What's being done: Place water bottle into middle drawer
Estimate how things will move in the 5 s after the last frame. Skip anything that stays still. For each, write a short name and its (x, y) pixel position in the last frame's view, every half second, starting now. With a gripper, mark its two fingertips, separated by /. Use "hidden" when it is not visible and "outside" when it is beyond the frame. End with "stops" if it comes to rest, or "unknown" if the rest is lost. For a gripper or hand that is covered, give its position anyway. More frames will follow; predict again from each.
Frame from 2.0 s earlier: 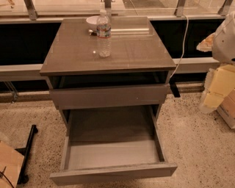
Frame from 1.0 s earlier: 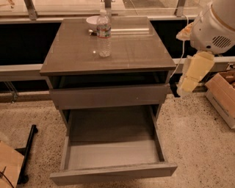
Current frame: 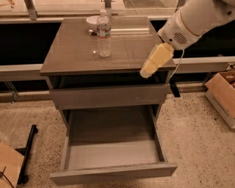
clear plastic water bottle: (104, 35) (104, 35) (104, 35) (104, 35) (104, 35) (103, 35) (100, 35) (101, 34) (113, 28) (122, 34) (118, 66)
robot gripper with yellow fingers: (144, 75)/(146, 66) (127, 61)/(130, 53) (115, 51)/(119, 44) (107, 44)/(111, 37) (99, 42)/(102, 34) (90, 40)/(94, 31) (89, 36)/(93, 28) (93, 31)/(96, 25) (104, 24)/(106, 17) (112, 30)/(114, 22) (107, 65)/(111, 53)

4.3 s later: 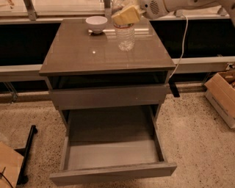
clear plastic water bottle: (123, 23) (120, 55) (116, 88) (113, 105) (112, 107) (111, 117) (115, 124) (120, 130) (120, 130) (123, 129) (126, 131)
robot gripper with yellow fingers: (113, 19)/(115, 11) (109, 53)/(112, 43) (104, 88)/(109, 74) (102, 104)/(106, 91) (102, 106)/(106, 93) (102, 116)/(106, 103) (109, 124)/(113, 113) (114, 130)/(118, 119) (115, 130)/(119, 119) (118, 130)/(122, 119) (121, 133)/(126, 122)

